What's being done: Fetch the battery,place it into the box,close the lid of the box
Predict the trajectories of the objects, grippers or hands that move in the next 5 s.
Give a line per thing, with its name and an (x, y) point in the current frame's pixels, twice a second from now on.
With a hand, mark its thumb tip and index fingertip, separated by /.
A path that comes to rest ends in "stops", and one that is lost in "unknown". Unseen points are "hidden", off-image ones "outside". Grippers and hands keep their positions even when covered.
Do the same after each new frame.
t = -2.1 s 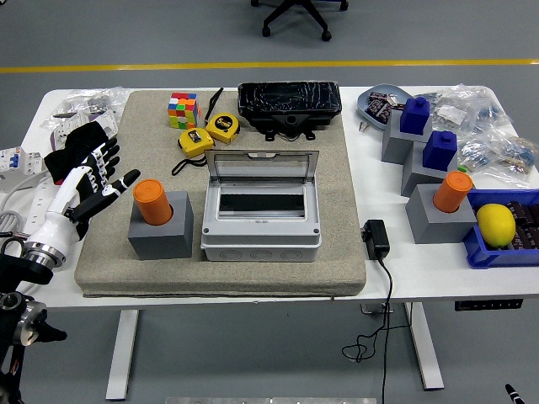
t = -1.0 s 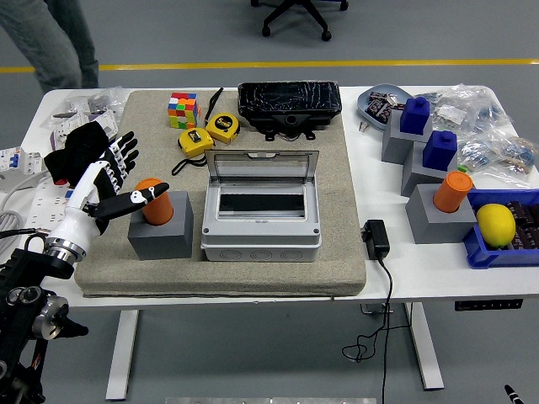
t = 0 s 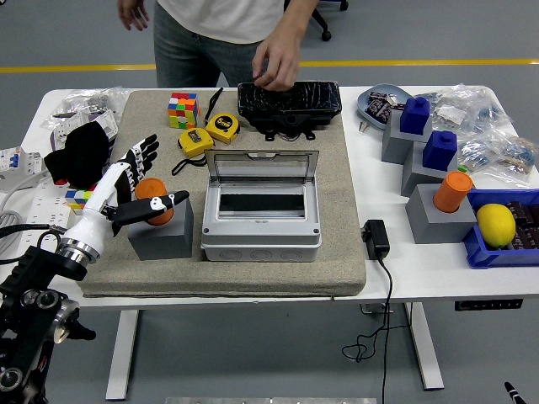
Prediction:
left robot hand: (188, 194)/(155, 136) (188, 193)/(165, 149) (189, 196)/(177, 163) (188, 196)/(173, 160) (191, 196)/(174, 155) (192, 197)/(176, 158) (194, 200)/(179, 166) (197, 203)/(183, 174) (197, 199)/(182, 176) (199, 199)/(182, 179) (198, 199)/(180, 183)
human hand on the right: (255, 75)/(257, 83) (256, 128)/(254, 140) (250, 146)/(246, 160) (248, 151)/(245, 169) stops
human hand on the left: (147, 19)/(144, 28) (195, 11)/(192, 19) (207, 10)/(204, 19) (208, 15)/(206, 24) (197, 29)/(201, 37) outside outside outside outside outside outside

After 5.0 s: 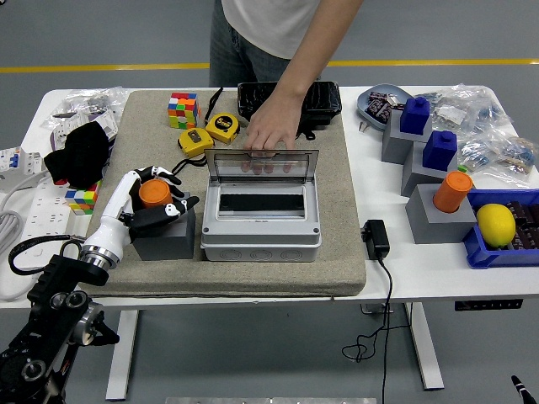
orange cylindrical battery: (157, 202) (154, 205) (152, 204) (148, 199) (144, 190) (141, 178) (153, 173) (198, 188) (240, 213) (256, 211) (259, 199)
left robot hand: (198, 199)/(180, 183) (195, 198)/(172, 191) (192, 195)/(171, 190) (189, 186)/(167, 182) (187, 176)/(163, 172) (193, 174)/(165, 160) (205, 178)/(179, 162) (249, 202)/(226, 182) (292, 232)/(268, 210) (310, 231)/(284, 210) (312, 217)/(285, 196)

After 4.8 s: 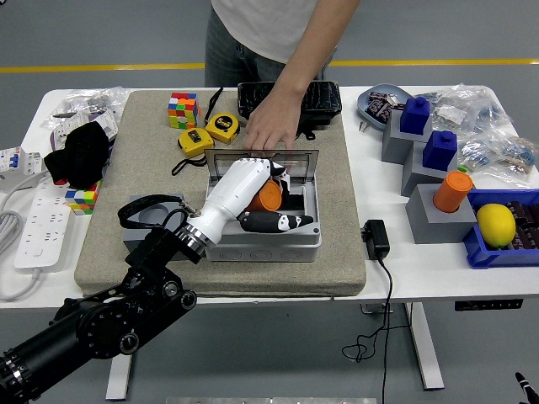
left robot hand: (312, 220)/(286, 199) (310, 212)/(284, 193) (310, 216)/(284, 197) (311, 218)/(284, 198) (311, 220)/(288, 197) (315, 225)/(305, 188) (328, 227)/(319, 184) (334, 212)/(324, 161) (313, 158)/(294, 101) (301, 163)/(279, 112) (298, 183)/(279, 139)
human hand on the right: (246, 148)/(245, 169) (247, 147)/(246, 168) (248, 147)/(246, 167) (248, 147)/(246, 167) (248, 147)/(246, 167) (248, 147)/(246, 167) (248, 147)/(246, 167) (231, 133)/(233, 150) (144, 71)/(163, 74) outside outside

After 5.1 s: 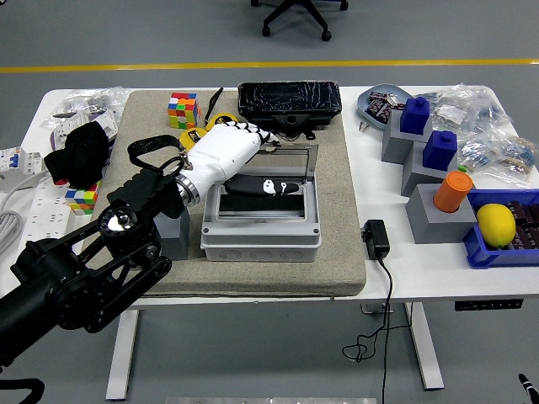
gray box with transparent hinged lid: (261, 205) (262, 211) (261, 213) (261, 216) (261, 218) stops
left robot hand: (298, 187)/(280, 144) (308, 204)/(291, 158) (311, 210)/(295, 163) (312, 215)/(296, 168) (312, 224)/(296, 176) (312, 227)/(296, 179) (311, 226)/(296, 178) (311, 238)/(297, 188) (315, 252)/(303, 200) (324, 219)/(313, 166) (238, 111)/(247, 71)
human hand on the right: outside outside outside outside outside (141, 74)/(163, 79) (233, 155)/(245, 163) (238, 159)/(248, 170) (211, 149)/(221, 159) (60, 71)/(68, 85) outside

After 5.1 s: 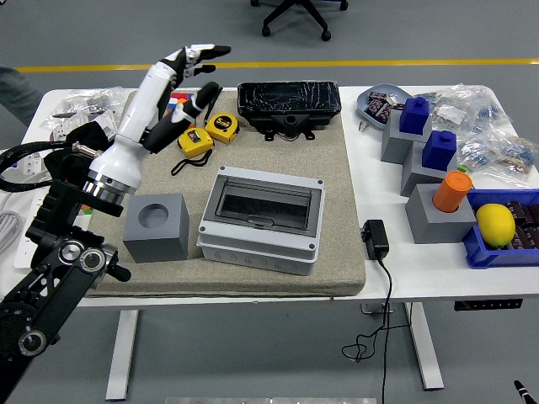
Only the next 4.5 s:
left robot hand: (216, 86)/(230, 49) (101, 56)/(141, 45) (108, 94)/(132, 92) (111, 104)/(129, 101) (111, 103)/(130, 99) (109, 101)/(130, 98) (107, 100)/(129, 97) (101, 97)/(123, 95) stops

